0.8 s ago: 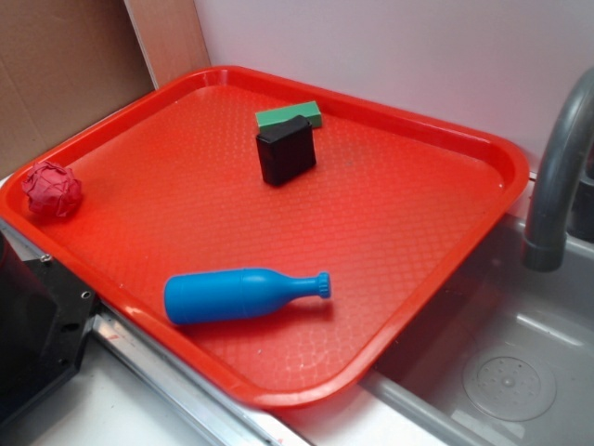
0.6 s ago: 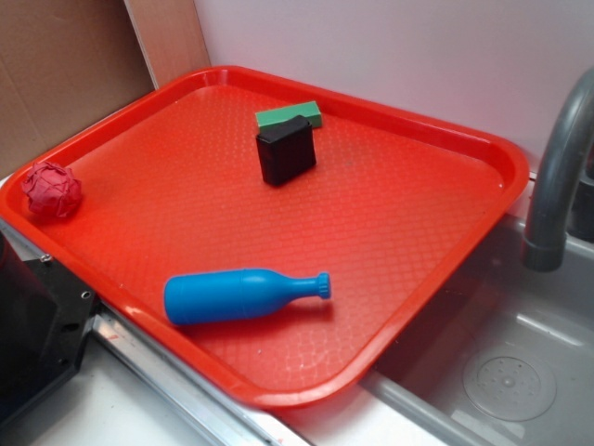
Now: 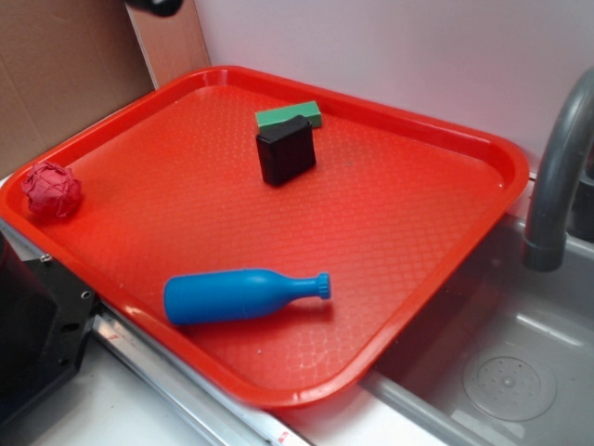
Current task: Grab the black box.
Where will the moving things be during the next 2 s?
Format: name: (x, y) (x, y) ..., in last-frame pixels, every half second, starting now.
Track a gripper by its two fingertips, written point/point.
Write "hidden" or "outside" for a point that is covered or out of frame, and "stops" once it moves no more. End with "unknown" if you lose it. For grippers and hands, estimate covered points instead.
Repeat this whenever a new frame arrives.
robot's right gripper: outside outside (213, 60)/(265, 78) (256, 117)/(301, 135) (296, 150)/(334, 167)

